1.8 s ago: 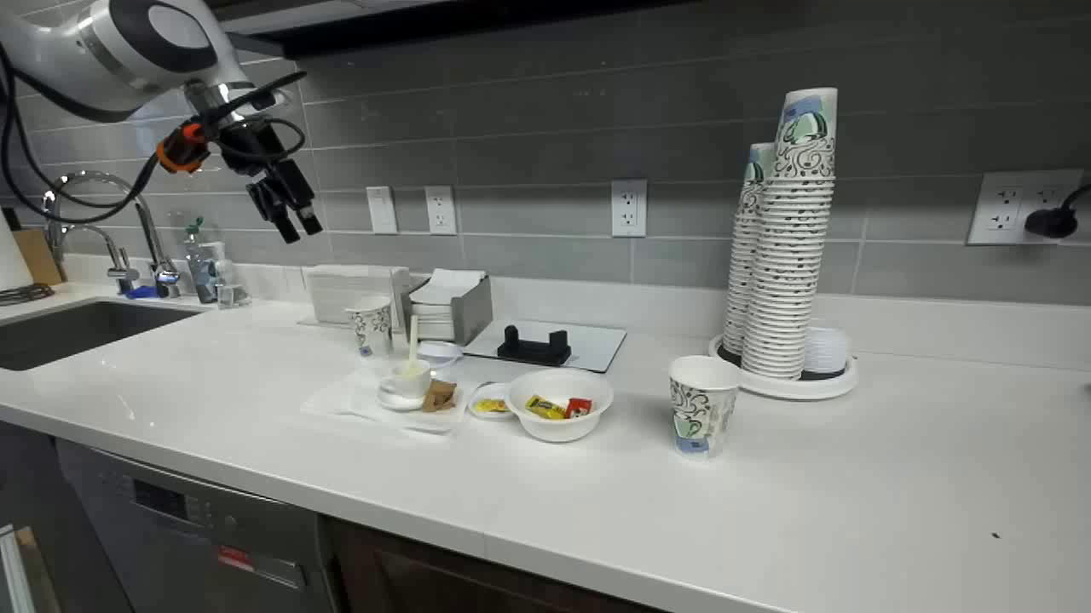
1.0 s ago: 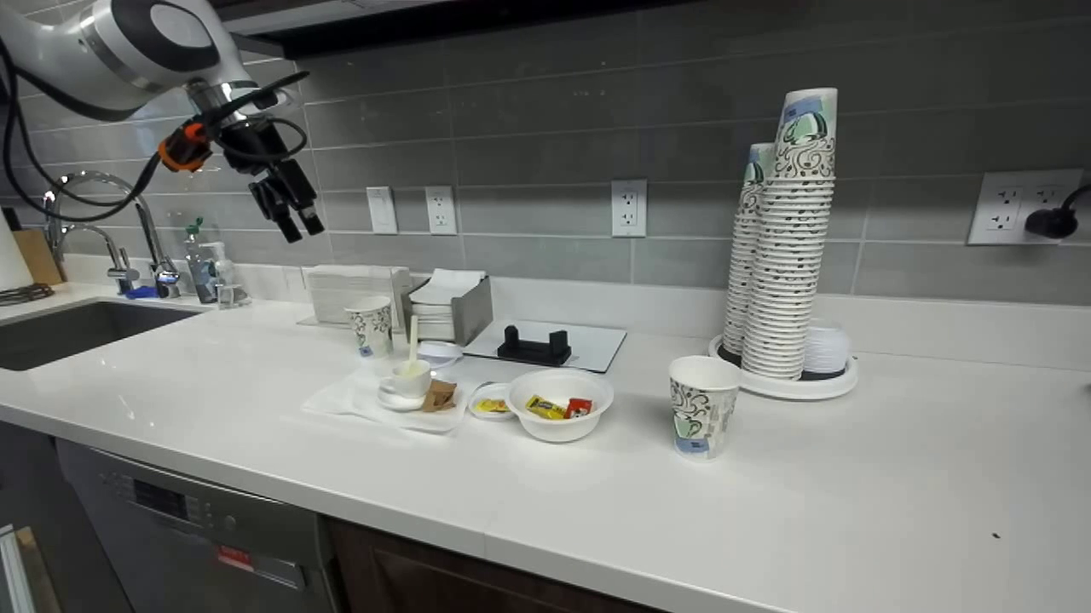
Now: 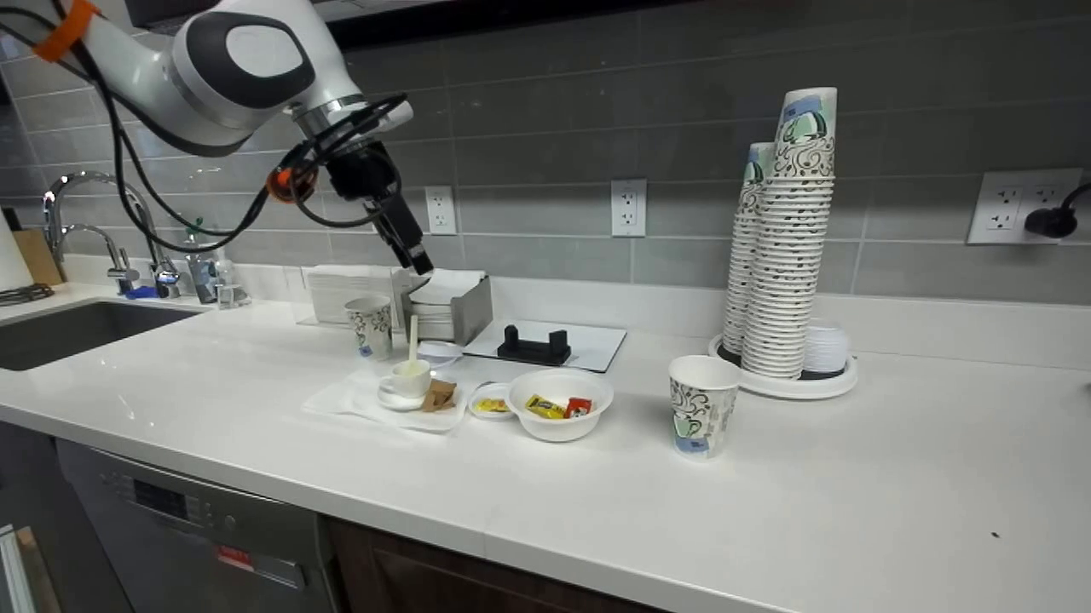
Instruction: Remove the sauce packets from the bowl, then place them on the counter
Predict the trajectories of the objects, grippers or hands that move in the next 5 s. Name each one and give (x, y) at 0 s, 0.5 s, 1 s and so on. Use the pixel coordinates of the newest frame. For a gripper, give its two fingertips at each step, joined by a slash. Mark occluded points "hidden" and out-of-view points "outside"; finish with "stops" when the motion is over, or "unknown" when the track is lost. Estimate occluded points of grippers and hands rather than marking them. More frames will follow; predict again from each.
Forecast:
gripper: (426, 270)/(411, 265) (482, 300)/(463, 290) (519, 332)/(498, 319) (521, 331)/(500, 319) (541, 361)/(523, 344) (558, 380)/(544, 366) (567, 394)/(557, 383) (570, 403)/(563, 390) (578, 400)/(572, 389) stops

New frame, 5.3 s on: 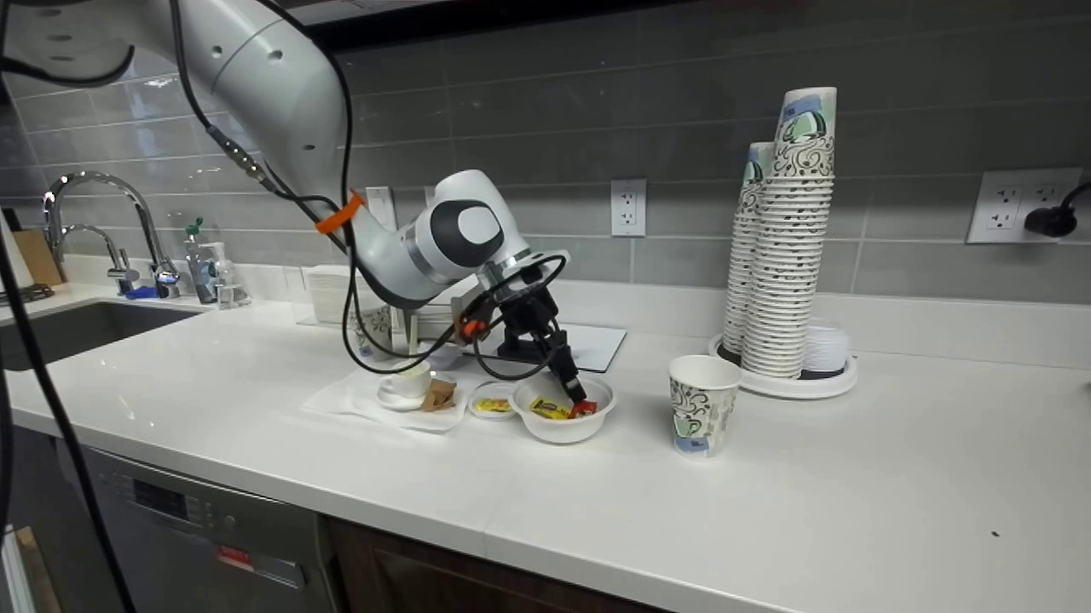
gripper: (580, 399)/(575, 394) (582, 403)/(576, 398) (585, 403)/(579, 399) (589, 395)/(583, 391) (585, 394)/(582, 393) (590, 391)/(585, 390) (583, 400)/(578, 399) (587, 404)/(580, 403) (590, 409)/(587, 409) (591, 411)/(590, 411) (589, 393)/(588, 393)

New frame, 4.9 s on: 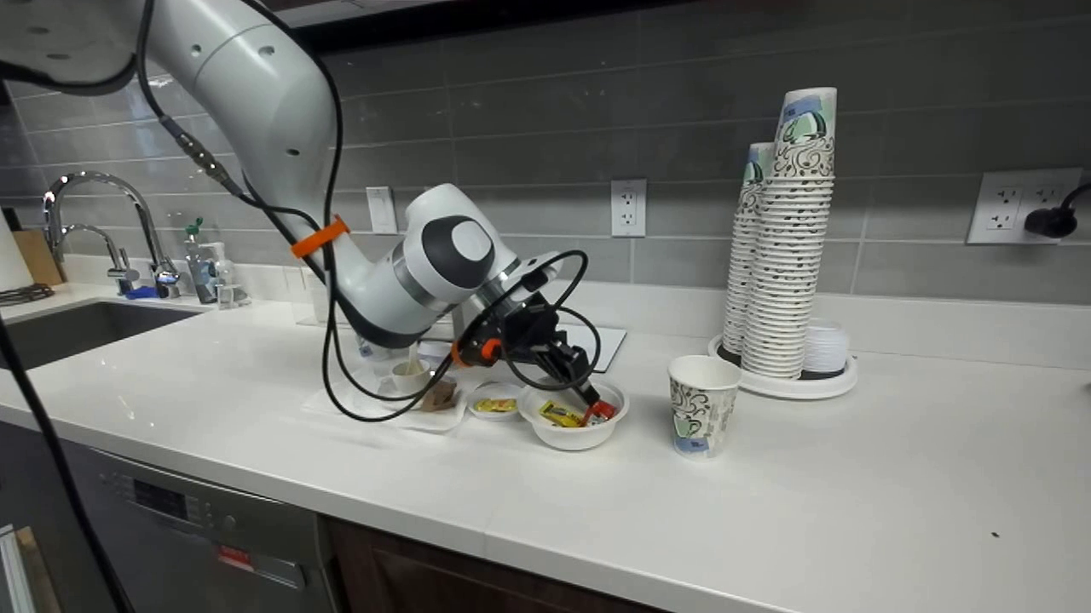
red ketchup packet: (597, 415) (574, 396) (551, 381) (540, 354) (521, 334) (507, 348) (494, 364) (494, 383) (494, 392) stops
gripper: (592, 400)/(592, 400) (574, 373)/(574, 373) (552, 359)/(552, 359) (544, 333)/(544, 333) (526, 314)/(526, 313) (513, 334)/(513, 334) (502, 349)/(502, 348) (508, 369)/(507, 368) (515, 369)/(512, 355) (537, 368)/(536, 340) (552, 381)/(567, 350)

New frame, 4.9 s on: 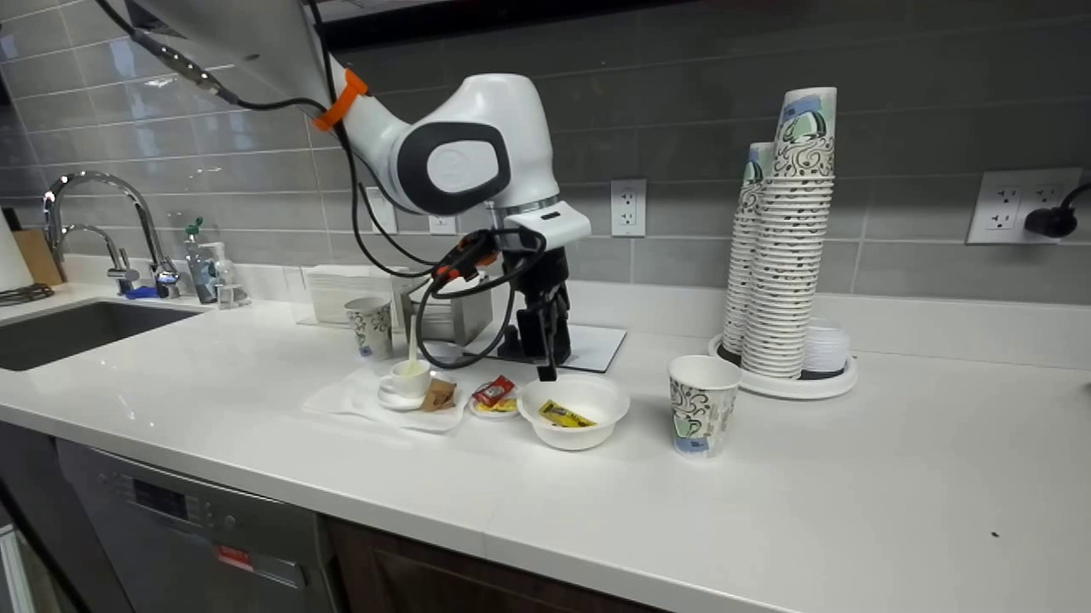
yellow mustard packet: (566, 417) (566, 417) (566, 417) (567, 417) (568, 417) (570, 418) (580, 415) (590, 402) (592, 381) (583, 372) (567, 355)
gripper: (550, 379)/(564, 348) (561, 402)/(579, 377) (569, 404)/(575, 396) (559, 407)/(562, 403) (554, 416)/(562, 407) (556, 416)/(564, 409) (561, 412)/(561, 412) (569, 396)/(569, 395) (572, 374)/(572, 374) (562, 367)/(562, 367) (548, 354)/(548, 354)

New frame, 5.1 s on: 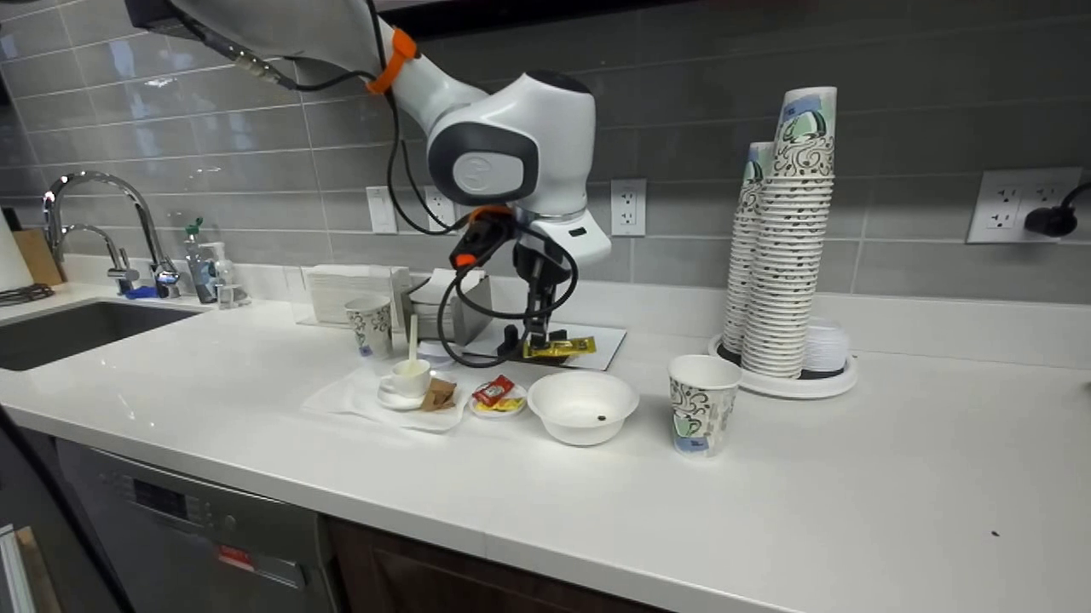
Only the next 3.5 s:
yellow mustard packet: (559, 347) (507, 337) (489, 354) (497, 377) (502, 391) stops
gripper: (539, 346)/(539, 345) (484, 334)/(484, 334) (468, 352)/(468, 352) (478, 371)/(478, 371) (479, 381)/(480, 369) (514, 348)/(509, 327) (517, 304)/(496, 284) (505, 299)/(471, 280)

